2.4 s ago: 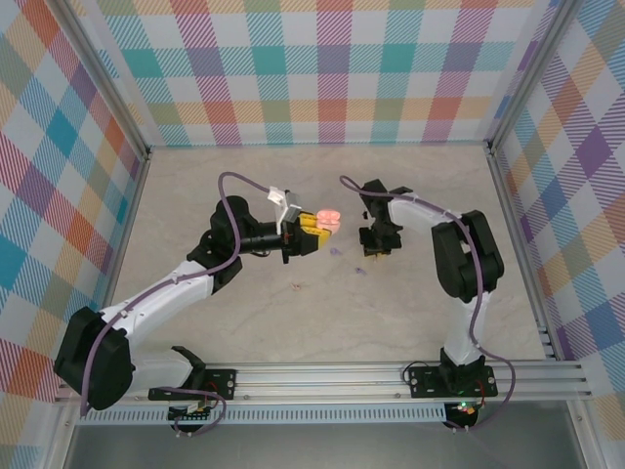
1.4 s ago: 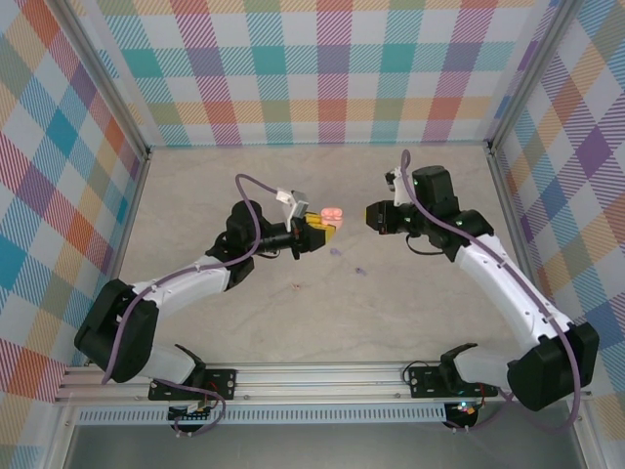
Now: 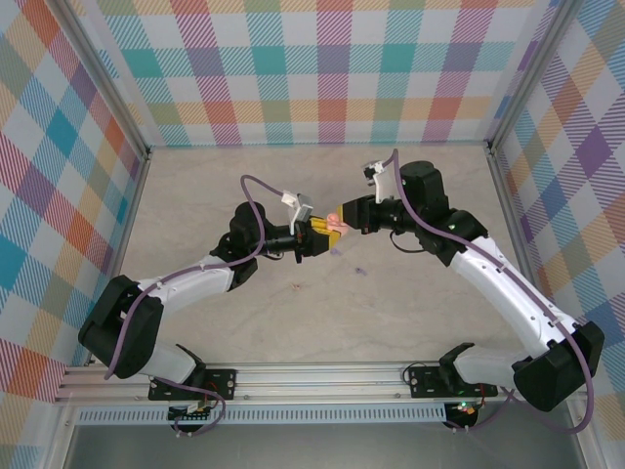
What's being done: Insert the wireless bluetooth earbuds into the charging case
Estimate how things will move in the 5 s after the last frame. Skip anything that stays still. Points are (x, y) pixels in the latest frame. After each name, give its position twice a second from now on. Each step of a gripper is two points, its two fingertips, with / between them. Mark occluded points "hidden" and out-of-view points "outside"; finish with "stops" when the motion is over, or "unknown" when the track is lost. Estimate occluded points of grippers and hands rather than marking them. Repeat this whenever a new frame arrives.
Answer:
pink charging case: (336, 225) (335, 223) (335, 221) (335, 221) (334, 221) (334, 221) (333, 218) (334, 217) (335, 216) (330, 216) (318, 217)
first pink earbud: (338, 218) (337, 217) (336, 217) (335, 217) (335, 218) (335, 218) (336, 216) (337, 215) (338, 214) (335, 214) (324, 215)
robot's left gripper: (337, 230)/(339, 236) (337, 229)/(339, 234) (337, 227)/(340, 232) (337, 227)/(339, 232) (337, 227)/(339, 232) (337, 227)/(340, 232) (337, 223)/(340, 227) (337, 222)/(340, 227) (337, 222)/(340, 227) (330, 220)/(333, 226) (318, 222)/(321, 228)
robot's right gripper: (338, 210)/(342, 208) (339, 210)/(343, 209) (337, 210)/(342, 209) (336, 210)/(341, 209) (337, 211)/(342, 210) (337, 212)/(342, 210) (337, 213)/(342, 211) (335, 217)/(343, 214) (340, 222)/(355, 217) (360, 214)/(379, 211) (338, 252)/(353, 252)

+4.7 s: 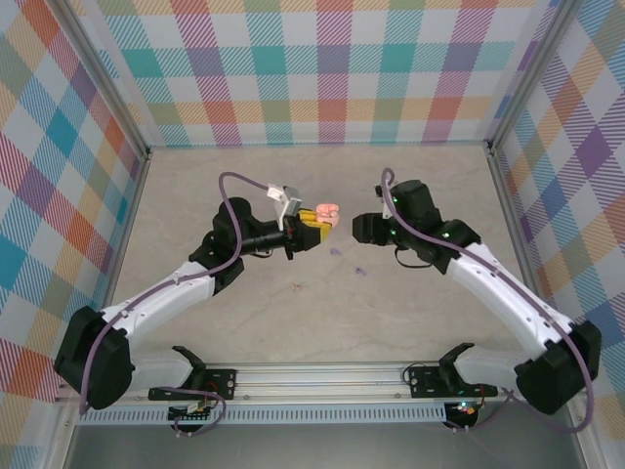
pink charging case: (327, 216) (312, 217) stops
first pink earbud: (332, 214) (318, 215) stops
second pink earbud: (297, 286) (297, 286) (297, 286) (299, 288) (302, 290) (314, 287) hidden hidden hidden (331, 273) (328, 269)
robot's left gripper: (327, 221)/(330, 227) (312, 223)/(316, 229) stops
robot's right gripper: (355, 225)/(374, 224) (320, 262)/(335, 262) (294, 279)/(305, 277) (291, 288)/(302, 284) (300, 288)/(306, 286) (317, 282)/(321, 280) (327, 281)/(339, 275) (325, 276)/(331, 273) (332, 281)/(333, 281) (333, 272)/(334, 272) (328, 263)/(330, 262)

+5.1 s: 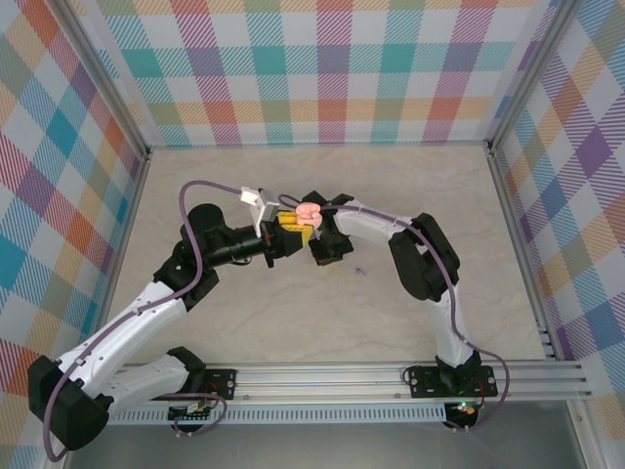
pink charging case: (309, 216) (309, 216) (310, 216) (310, 216) (310, 216) (309, 216) (310, 216) (315, 215) (318, 216) (320, 218) (326, 220)
first pink earbud: (314, 215) (315, 215) (315, 215) (315, 215) (315, 215) (315, 215) (316, 214) (320, 213) (323, 213) (325, 215) (331, 217)
robot's left gripper: (308, 222)/(312, 229) (308, 222)/(312, 229) (309, 223)/(313, 229) (309, 223)/(313, 229) (309, 223)/(313, 229) (309, 223)/(313, 229) (310, 222)/(314, 228) (315, 220)/(319, 224) (315, 222)/(321, 224) (320, 224)/(324, 228) (327, 229)/(331, 233)
robot's right gripper: (327, 262)/(329, 261) (326, 260)/(331, 258) (314, 253)/(326, 252) (315, 257)/(326, 256) (316, 258)/(325, 258) (319, 258)/(323, 258) (333, 256)/(337, 256) (349, 247)/(353, 247) (351, 226)/(355, 227) (350, 213)/(354, 213) (343, 208)/(347, 207)

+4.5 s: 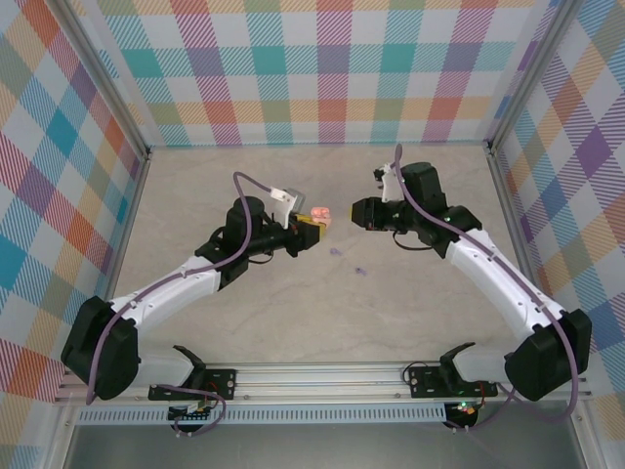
pink charging case: (320, 218) (326, 220) (332, 221) stops
first pink earbud: (325, 215) (331, 217) (337, 219) hidden hidden hidden hidden hidden hidden hidden (339, 214)
robot's left gripper: (320, 224)/(324, 228) (327, 229)/(331, 233) (334, 231)/(337, 235) (336, 227)/(339, 231) stops
robot's right gripper: (350, 212)/(354, 213) (343, 208)/(347, 207) (335, 208)/(339, 207) (334, 208)/(338, 207) (334, 207)/(339, 207) (334, 208)/(338, 207) (334, 208)/(339, 207) (334, 210)/(339, 209) (334, 215)/(340, 213) (332, 217)/(346, 213) (343, 213)/(358, 210)

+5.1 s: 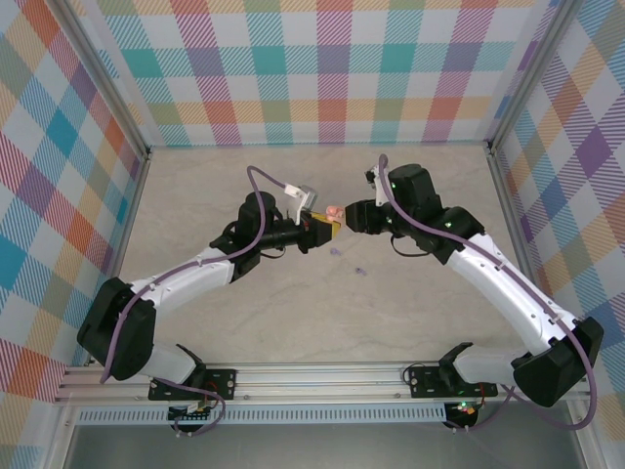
pink charging case: (334, 217) (335, 217) (335, 216) (336, 216) (335, 217) (335, 218) (339, 218) (343, 218) (347, 218) (350, 220) (351, 222)
first pink earbud: (339, 214) (340, 214) (340, 214) (340, 214) (340, 216) (339, 217) (343, 217) (348, 217) (353, 217) (355, 219) hidden
second pink earbud: (331, 213) (332, 213) (333, 213) (333, 213) (332, 214) (332, 215) (336, 215) (339, 215) (343, 215) (346, 217) hidden
robot's left gripper: (335, 224)/(338, 227) (334, 224)/(337, 227) (335, 224)/(338, 228) (336, 224)/(340, 227) (336, 225)/(339, 228) (337, 226)/(340, 229) (338, 225)/(341, 228) (340, 225)/(343, 229) (346, 225)/(347, 229) stops
robot's right gripper: (346, 213)/(361, 210) (358, 214)/(368, 213) (351, 218)/(359, 217) (348, 219)/(356, 218) (347, 220)/(355, 219) (340, 219)/(347, 218) (339, 217)/(347, 215) (366, 203)/(374, 202) (360, 212)/(365, 211) stops

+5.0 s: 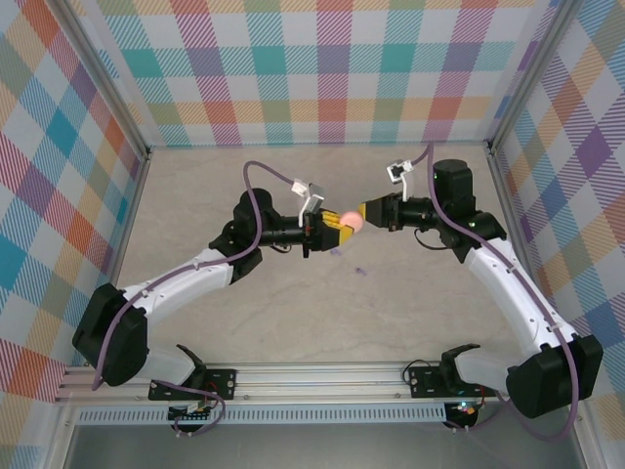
pink charging case: (351, 222) (331, 204) hidden hidden (298, 208) (299, 207) hidden hidden hidden hidden hidden
purple charging case: hidden (315, 229) (315, 229) (315, 229) (315, 229) (315, 229) (315, 229) (315, 229) (312, 235) (308, 242) (308, 241)
robot's left gripper: (350, 227)/(351, 231) (331, 210)/(335, 211) (308, 205)/(312, 204) (299, 208)/(302, 206) (293, 213)/(301, 209) (274, 212)/(291, 208) (299, 203)/(317, 205) (309, 218)/(326, 222) (308, 227)/(322, 230) (301, 234)/(319, 235) (292, 221)/(304, 220)
robot's right gripper: (357, 209)/(362, 207) (375, 214)/(383, 213) (378, 223)/(386, 221) (379, 227)/(387, 226) (379, 228)/(387, 227) (380, 230)/(389, 229) (380, 233)/(391, 232) (380, 236)/(393, 235) (380, 237)/(393, 236) (370, 243)/(381, 243) (331, 256)/(339, 256)

